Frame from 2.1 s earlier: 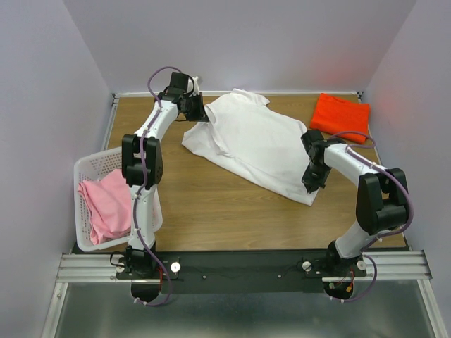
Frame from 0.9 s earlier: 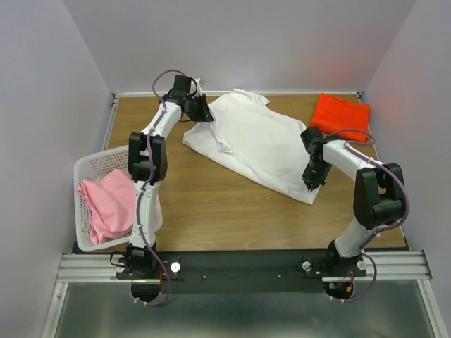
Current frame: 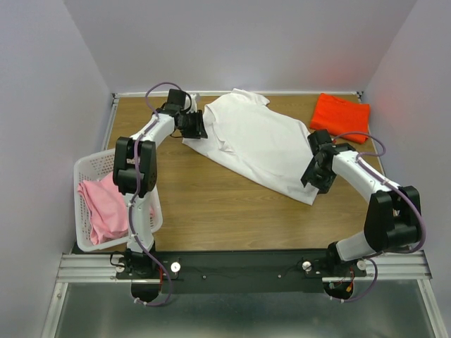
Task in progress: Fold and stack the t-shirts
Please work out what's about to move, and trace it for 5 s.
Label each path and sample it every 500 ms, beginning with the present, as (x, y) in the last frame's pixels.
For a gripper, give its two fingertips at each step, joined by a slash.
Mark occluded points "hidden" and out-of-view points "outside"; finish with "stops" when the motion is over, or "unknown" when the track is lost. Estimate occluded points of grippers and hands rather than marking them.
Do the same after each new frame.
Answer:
white t-shirt: (254, 144) (254, 144) (254, 144) (254, 144) (254, 144) (254, 144) (249, 148) (242, 153) (237, 158) stops
robot's left gripper: (201, 137)/(207, 137) (194, 138)/(200, 137) (193, 142)/(199, 142) (192, 143)/(198, 142) (192, 142)/(198, 142) (200, 137)/(206, 136) (198, 145)/(204, 145) (186, 154)/(191, 154) (179, 161)/(185, 160) (195, 165)/(201, 165) (210, 163)/(215, 164)
robot's right gripper: (307, 186)/(318, 192) (306, 186)/(314, 191) (312, 187)/(312, 187) (317, 186)/(320, 187) (315, 175)/(329, 183) (298, 173)/(310, 180) (298, 186)/(309, 192) (287, 193)/(299, 199) (283, 208)/(297, 215) (284, 201)/(299, 209) (284, 201)/(300, 209)

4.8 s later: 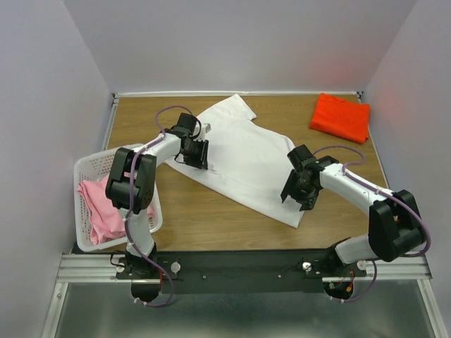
white t-shirt: (237, 161) (237, 161) (237, 161) (239, 161) (238, 163) (236, 175) (237, 179) stops
robot's left gripper: (202, 167)/(207, 168) (218, 156)/(223, 157) (217, 138)/(222, 138) (200, 144)/(205, 143) (197, 155)/(201, 154) (190, 171)/(195, 171) (191, 141)/(196, 141) (209, 122)/(213, 122) (207, 129)/(211, 129) (194, 156)/(198, 156) (192, 162)/(195, 162)
robot's right gripper: (284, 201)/(300, 209) (285, 201)/(300, 209) (285, 184)/(302, 193) (281, 180)/(299, 186) (282, 188)/(299, 194) (286, 200)/(303, 207) (291, 182)/(309, 190) (310, 167)/(322, 174) (309, 174)/(318, 180) (312, 174)/(315, 176) (315, 169)/(315, 169)

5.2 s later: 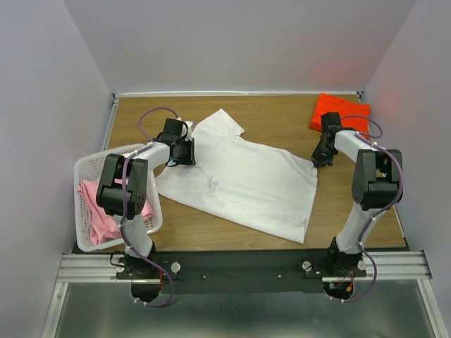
white t-shirt: (238, 179) (246, 183) (253, 187) (253, 187) (253, 187) (253, 187) (253, 187) (253, 187) (253, 176) (252, 154) (252, 159)
robot's left gripper: (192, 163)/(195, 163) (196, 179)/(199, 179) (199, 183)/(203, 182) (206, 127)/(211, 126) (205, 123)/(212, 122) (205, 125)/(211, 125) (207, 126)/(211, 126) (212, 128)/(212, 128) (209, 109)/(209, 109) (211, 93)/(211, 93) (205, 111)/(205, 111)
robot's right gripper: (317, 166)/(317, 166) (322, 157)/(322, 157) (323, 151)/(323, 151) (320, 154)/(320, 154) (318, 155)/(318, 155) (318, 155)/(318, 155) (317, 155)/(317, 155) (317, 155)/(317, 155) (317, 139)/(317, 139) (314, 118)/(314, 118) (316, 130)/(316, 130)

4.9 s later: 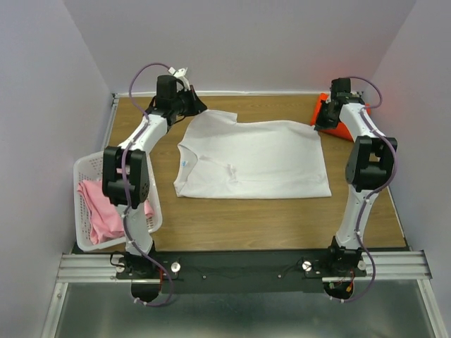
white t-shirt: (252, 157) (252, 168) (252, 170) (252, 171) stops
robot's left gripper: (206, 107)/(206, 107) (204, 135)/(204, 135) (198, 144)/(198, 144) (198, 162)/(198, 162) (194, 179)/(199, 178) (203, 155)/(209, 154) (205, 156)/(211, 156) (220, 151)/(226, 152) (230, 163)/(235, 164) (234, 175)/(239, 176) (235, 168)/(241, 170)
robot's right gripper: (316, 129)/(316, 129) (320, 137)/(320, 137) (322, 145)/(322, 145) (322, 157)/(322, 157) (320, 162)/(330, 166) (313, 146)/(325, 150) (305, 160)/(316, 164) (305, 167)/(317, 171) (306, 159)/(318, 162) stops

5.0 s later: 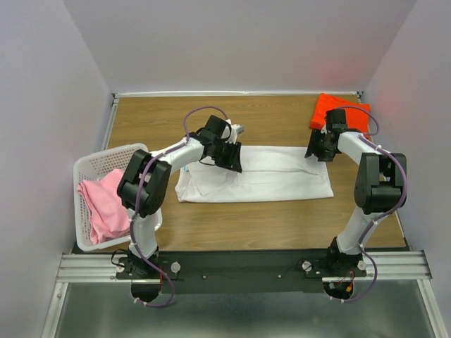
white t-shirt: (254, 173) (254, 174) (247, 168) (244, 165) (243, 164) (244, 163) (246, 161) (248, 163) (243, 160) stops
robot's left gripper: (236, 170)/(241, 171) (216, 178)/(223, 179) (206, 166)/(213, 166) (209, 142)/(215, 143) (204, 141)/(211, 142) (204, 148)/(211, 149) (210, 141)/(217, 141) (216, 136)/(222, 137) (221, 129)/(228, 130) (224, 125)/(231, 126) (225, 119)/(232, 120)
robot's right gripper: (306, 156)/(318, 160) (303, 157)/(315, 161) (302, 161)/(313, 165) (294, 173)/(305, 178) (288, 179)/(300, 184) (284, 188)/(297, 193) (279, 196)/(291, 200) (262, 205)/(274, 208) (237, 205)/(250, 206) (230, 205)/(244, 205) (247, 199)/(264, 200)

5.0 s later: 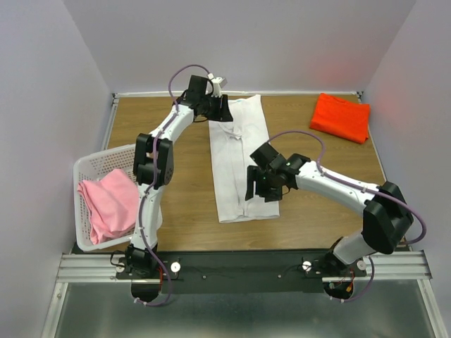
white t-shirt: (243, 159) (243, 159) (243, 159) (243, 159) (243, 159) (243, 159) (243, 159) (243, 157) (242, 150) (242, 143) (242, 136)
robot's left gripper: (225, 119)/(232, 120) (211, 167)/(219, 169) (209, 192)/(217, 194) (212, 209)/(221, 210) (215, 217)/(224, 217) (221, 220)/(228, 220) (223, 220)/(224, 220) (222, 216)/(222, 216) (222, 190)/(222, 190) (219, 172)/(219, 172) (218, 153)/(218, 153)
robot's right gripper: (247, 199)/(265, 200) (268, 199)/(283, 201) (277, 211)/(286, 212) (279, 214)/(284, 214) (279, 214)/(281, 214) (279, 214)/(281, 214) (280, 214)/(280, 214) (278, 210)/(278, 210) (273, 186)/(273, 186) (268, 166)/(268, 166) (268, 147)/(268, 147)

